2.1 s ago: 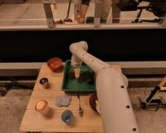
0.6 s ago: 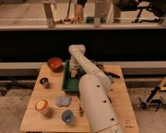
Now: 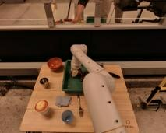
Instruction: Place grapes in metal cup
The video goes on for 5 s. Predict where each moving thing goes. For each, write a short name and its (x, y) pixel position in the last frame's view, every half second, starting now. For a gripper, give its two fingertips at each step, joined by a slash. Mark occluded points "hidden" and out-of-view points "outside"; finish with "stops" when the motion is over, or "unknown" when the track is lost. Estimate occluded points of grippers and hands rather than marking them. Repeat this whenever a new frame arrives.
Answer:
bunch of dark red grapes: (77, 76) (82, 70) (74, 67) (66, 65) (59, 63) (51, 60) (45, 59) (46, 60) (47, 61) (47, 62) (48, 64)
robot's right gripper: (73, 75)/(73, 74) (78, 68)/(77, 68) (80, 57)/(80, 56) (68, 54)/(68, 53) (48, 55)/(48, 54) (41, 57)/(40, 56) (41, 60)/(41, 60) (42, 63)/(42, 62) (43, 65)/(43, 64) (44, 66)/(43, 65) (45, 67)/(44, 66)

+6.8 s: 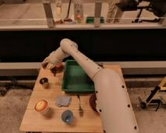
bunch of dark red grapes: (50, 68) (43, 67) (40, 71) (38, 73) (36, 75) (37, 76) (38, 77) (38, 82) (38, 87) stops
robot's right gripper: (45, 67)/(44, 66) (37, 67)/(36, 66) (34, 71)/(33, 70) (32, 74)/(31, 73) (30, 75)/(29, 74) (31, 78)/(28, 73) (35, 82)/(28, 70) (37, 82)/(30, 68) (38, 81)/(33, 67) stops

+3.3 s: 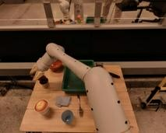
bunch of dark red grapes: (38, 77) (38, 87) stops
robot's right gripper: (37, 82)/(30, 69) (38, 82)/(32, 68) (39, 81)/(34, 66) stops

